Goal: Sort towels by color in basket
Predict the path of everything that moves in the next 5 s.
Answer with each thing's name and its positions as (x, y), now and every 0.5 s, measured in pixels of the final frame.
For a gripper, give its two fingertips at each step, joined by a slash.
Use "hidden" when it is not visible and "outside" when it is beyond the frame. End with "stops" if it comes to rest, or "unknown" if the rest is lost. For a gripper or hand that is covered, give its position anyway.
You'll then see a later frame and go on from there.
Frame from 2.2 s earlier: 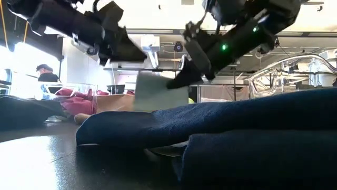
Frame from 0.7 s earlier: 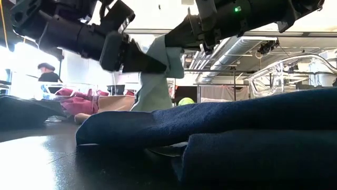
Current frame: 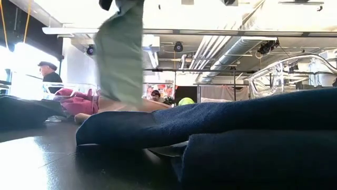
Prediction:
pale green towel: (121, 55) (94, 50) (85, 69) (77, 88) (75, 96) stops
dark gray towel: (25, 112) (25, 112) (25, 112) (25, 112) (25, 112) (25, 112) (25, 113) (33, 115) (39, 116) (117, 71) (118, 58)
left gripper: outside (98, 31)/(93, 34) (94, 59)/(90, 61) (91, 88)/(87, 88) outside outside (11, 117)/(3, 113) (22, 116)/(16, 113) (29, 113)/(24, 112) (110, 54)/(104, 56) (117, 44)/(112, 47)
right gripper: outside outside outside (190, 2)/(191, 0) (188, 4)/(189, 1) (185, 7)/(185, 2) (185, 8)/(184, 2) (185, 7)/(184, 2) (185, 9)/(185, 3) (167, 41)/(166, 32) (135, 57)/(133, 45)

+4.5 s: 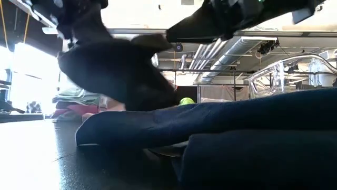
dark gray towel: (117, 71) (118, 58) (121, 55) (203, 39) (304, 20) (315, 79) (311, 92) (308, 94) stops
left gripper: (110, 54)/(104, 56) (117, 44)/(112, 47) (109, 42)/(104, 45) (93, 63)/(90, 59) (77, 89)/(75, 77) (77, 90)/(77, 80) (77, 90)/(81, 85) (77, 90)/(81, 85) stops
right gripper: (167, 41)/(166, 32) (135, 57)/(133, 45) (121, 59)/(118, 52) outside outside (324, 82)/(329, 82) (316, 95)/(324, 95) (314, 93)/(326, 93) (320, 84)/(332, 84) (313, 67)/(325, 65) (300, 60)/(312, 55)

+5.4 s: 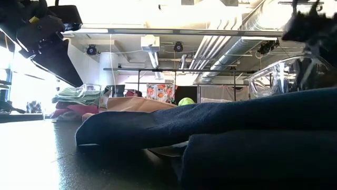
dark gray towel: (310, 100) (312, 105) (310, 105) (309, 105) (309, 105) hidden (306, 106) (306, 106) (306, 108) stops
navy blue towel: (232, 136) (232, 136) (232, 136) (232, 137) (234, 137) (233, 131) (183, 45) (251, 24) (303, 79) (310, 92) (310, 91)
right gripper: (308, 95)/(316, 95) (313, 103)/(321, 103) (274, 57)/(282, 55) (262, 66)/(285, 64) (282, 129)/(320, 129) (283, 135)/(298, 135) outside outside outside outside outside

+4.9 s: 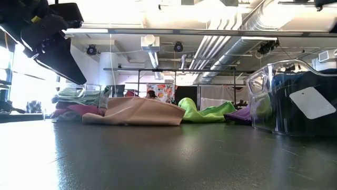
navy blue towel: (310, 91) (310, 94) (317, 101) (323, 104) stops
teal towel: hidden hidden hidden hidden hidden hidden hidden (5, 127) (93, 76) (115, 62) (97, 68)
left gripper: (83, 85)/(87, 81) (83, 85)/(87, 81) (83, 85)/(87, 81) (83, 84)/(87, 81) (93, 57)/(94, 54) outside outside outside (132, 8)/(126, 11) (127, 17)/(122, 20) (111, 35)/(106, 37)
right gripper: outside (311, 87)/(317, 89) (317, 100)/(323, 100) (311, 74)/(317, 72) outside outside (174, 11)/(174, 5) (174, 15)/(174, 7) (169, 29)/(169, 16) (141, 30)/(141, 14) (116, 25)/(115, 15)

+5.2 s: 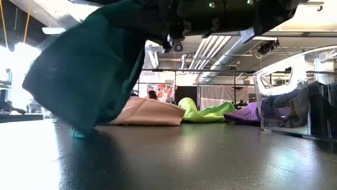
teal towel: (91, 69) (191, 31) (285, 37) (325, 52) (323, 69) (317, 68) (316, 68) (312, 80) (310, 88) stops
left gripper: (103, 42)/(97, 45) (95, 55)/(98, 52) stops
right gripper: (111, 24)/(110, 18) outside outside outside (326, 82)/(334, 82) outside (296, 46)/(301, 46) (304, 71)/(309, 71) (312, 84)/(318, 84) (321, 77)/(328, 76) (325, 92)/(331, 92)

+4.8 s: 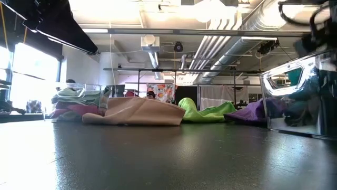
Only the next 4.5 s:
right gripper: (326, 92)/(333, 92) (322, 91)/(328, 91) (317, 90)/(323, 90) (320, 86)/(326, 86) (320, 78)/(326, 78) (301, 59)/(306, 59) (281, 40)/(285, 40) (256, 72)/(261, 72) (253, 102)/(264, 102) (257, 114)/(265, 114)

